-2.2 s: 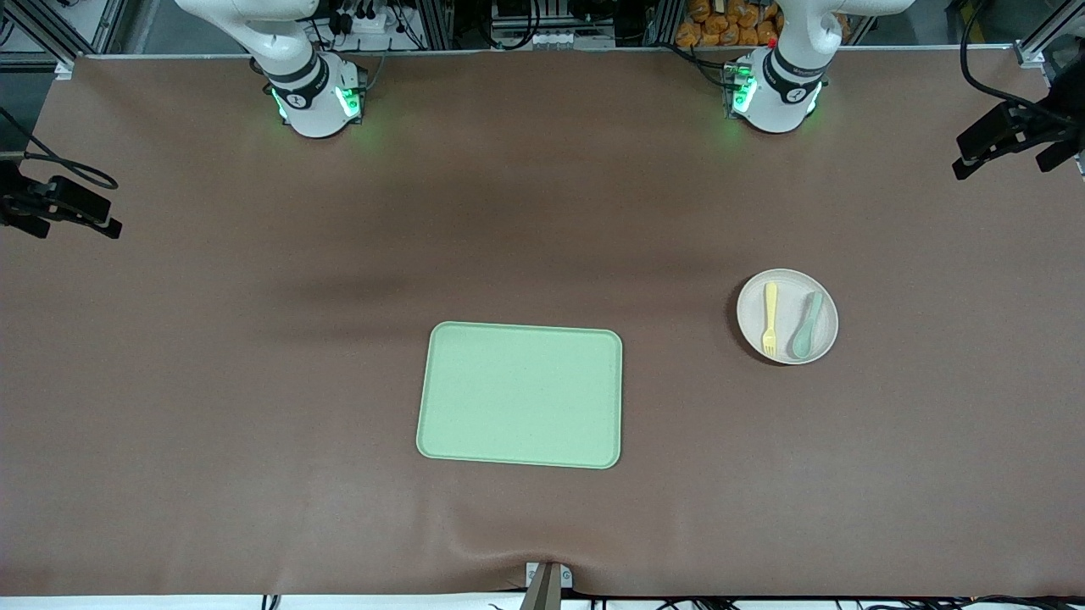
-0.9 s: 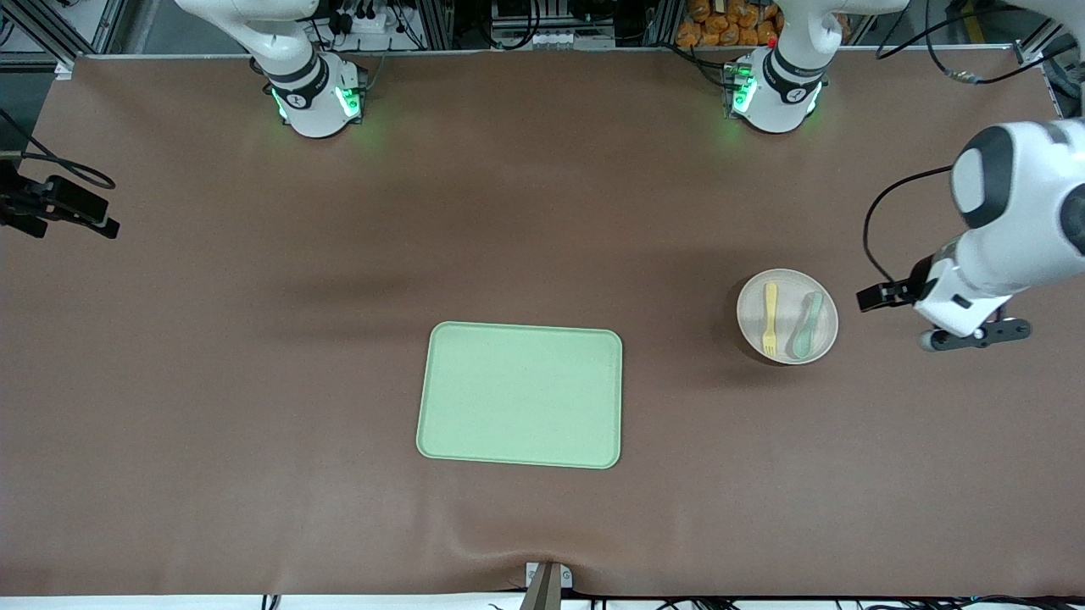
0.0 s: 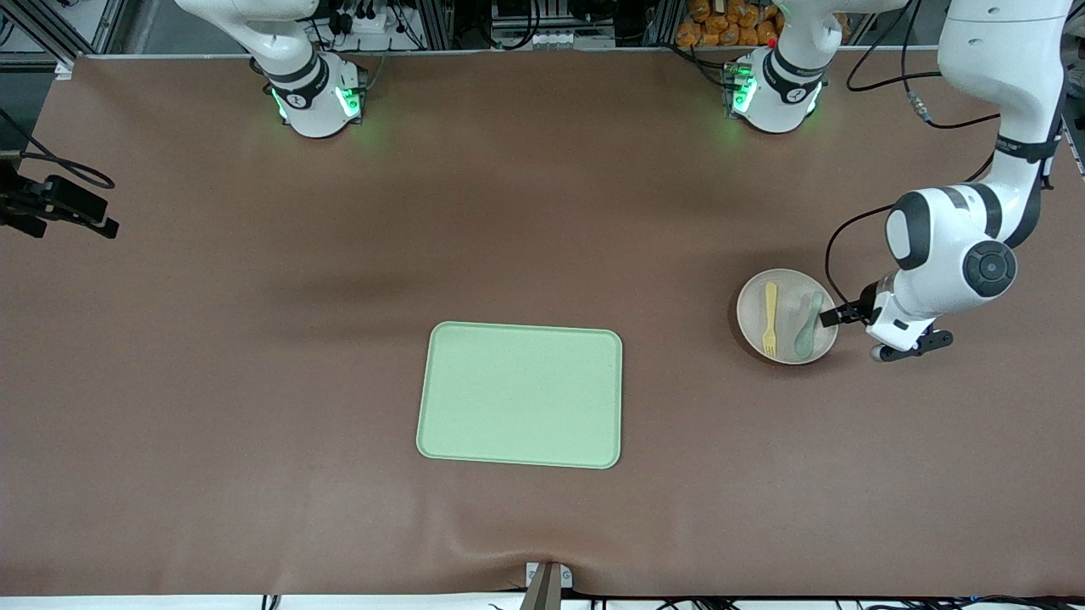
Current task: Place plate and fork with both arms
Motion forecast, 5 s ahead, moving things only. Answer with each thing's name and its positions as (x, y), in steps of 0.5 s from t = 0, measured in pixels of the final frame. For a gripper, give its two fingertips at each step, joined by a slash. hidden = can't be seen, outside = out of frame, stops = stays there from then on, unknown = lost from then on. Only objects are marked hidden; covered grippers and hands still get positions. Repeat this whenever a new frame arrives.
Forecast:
round beige plate: (787, 317) (787, 317) (787, 317) (787, 332) (770, 367) (700, 384) (615, 394) (575, 399) stops
yellow fork: (770, 317) (770, 317) (770, 317) (773, 337) (758, 376) (688, 393) (603, 401) (563, 406) stops
pale green spoon: (807, 325) (807, 325) (807, 325) (809, 337) (796, 366) (727, 383) (641, 395) (601, 401) stops
robot's left gripper: (826, 322)/(864, 311) (820, 322)/(855, 312) (824, 322)/(852, 313) (827, 322)/(837, 318) (820, 346)/(823, 345) (751, 372)/(753, 371) (644, 378)/(646, 377) (613, 385)/(624, 383) (610, 401)/(652, 392) (792, 366)/(841, 344) (923, 285)/(981, 258)
robot's right gripper: (46, 231)/(113, 232) (46, 231)/(113, 232) (46, 231)/(113, 232) (46, 231)/(113, 232) (46, 231)/(113, 232) (46, 231)/(113, 232) (47, 231)/(114, 232) (47, 231)/(114, 232) (54, 234)/(120, 234) (67, 244)/(132, 244) (109, 273)/(172, 270)

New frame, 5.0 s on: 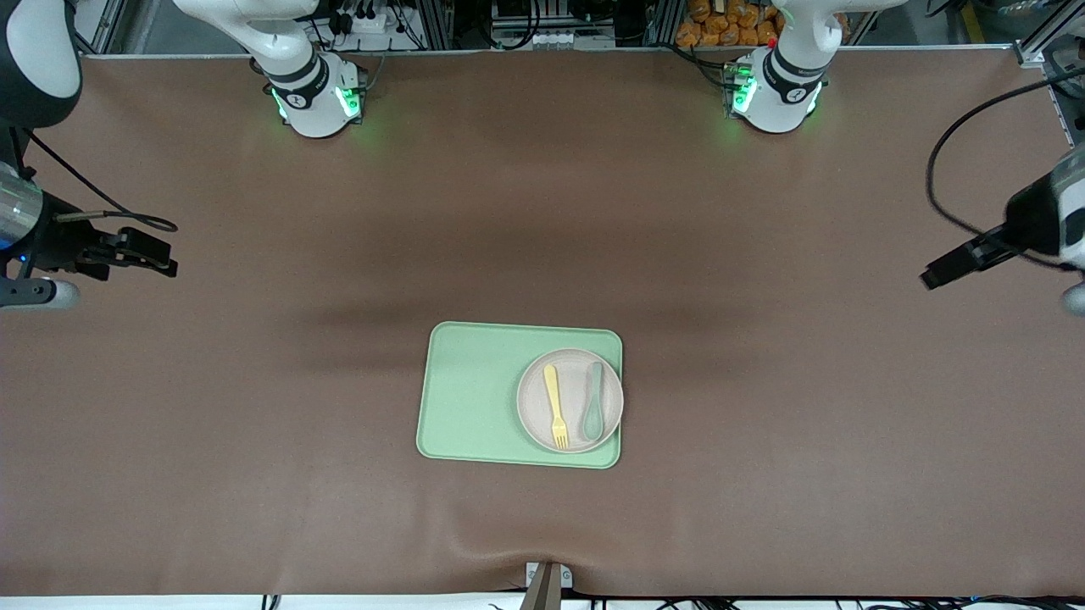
robot's left gripper: (929, 281)/(987, 255) (996, 240)/(1061, 218) (997, 237)/(1063, 217) (990, 237)/(1055, 218) (987, 238)/(1052, 219) (983, 238)/(1048, 219) (983, 237)/(1048, 218) (1009, 234)/(1075, 214) stops
robot's right gripper: (110, 275)/(173, 271) (211, 308)/(270, 296) (365, 347)/(415, 324) (464, 395)/(508, 370) (515, 402)/(556, 376) (534, 394)/(573, 370) (534, 399)/(574, 375) (534, 403)/(573, 379) (534, 404)/(571, 378) (542, 402)/(567, 384) (553, 399)/(561, 393)

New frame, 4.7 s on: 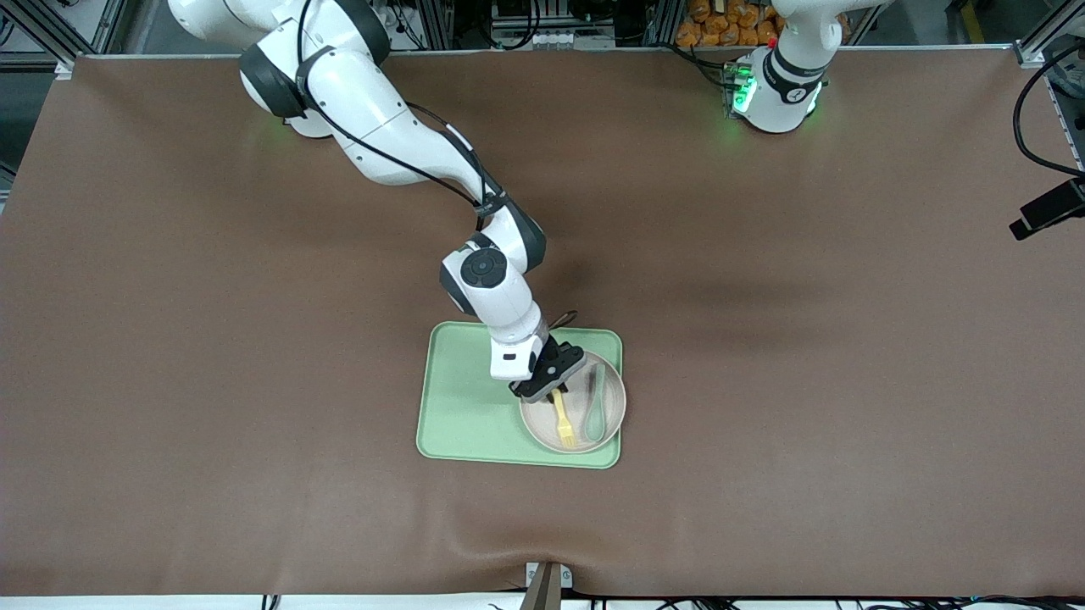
yellow fork: (561, 408) (567, 408) (565, 410) (517, 410) (468, 410) (452, 400) stops
robot's left gripper: (1017, 233)/(1083, 215) (1012, 233)/(1078, 216) (995, 233)/(1062, 218) (974, 232)/(1041, 218) (965, 221)/(1030, 207) (970, 228)/(1035, 213) (968, 235)/(1034, 222) (957, 235)/(1023, 223) (953, 237)/(1020, 225) (945, 237)/(1012, 227) (913, 218)/(985, 213)
robot's right gripper: (550, 400)/(563, 390) (553, 399)/(561, 393) (550, 397)/(559, 392) (531, 393)/(540, 388) (455, 399)/(465, 397) (447, 381)/(456, 381) (449, 383)/(458, 384) (451, 381)/(460, 382) (443, 379)/(466, 381) (401, 371)/(446, 378) (265, 346)/(316, 351)

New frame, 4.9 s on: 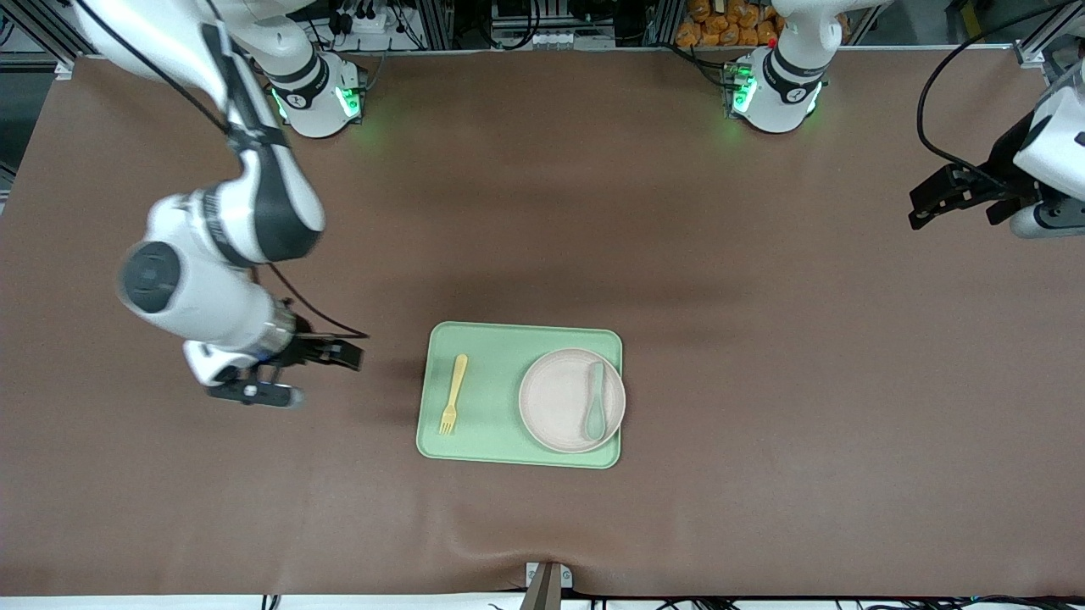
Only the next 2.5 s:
robot's left gripper: (915, 224)/(986, 219) (921, 213)/(994, 208) (942, 209)/(1017, 205) (939, 202)/(1013, 198) stops
robot's right gripper: (307, 359)/(356, 365) (159, 288)/(215, 290) (111, 213)/(176, 215) (102, 215)/(166, 218) stops

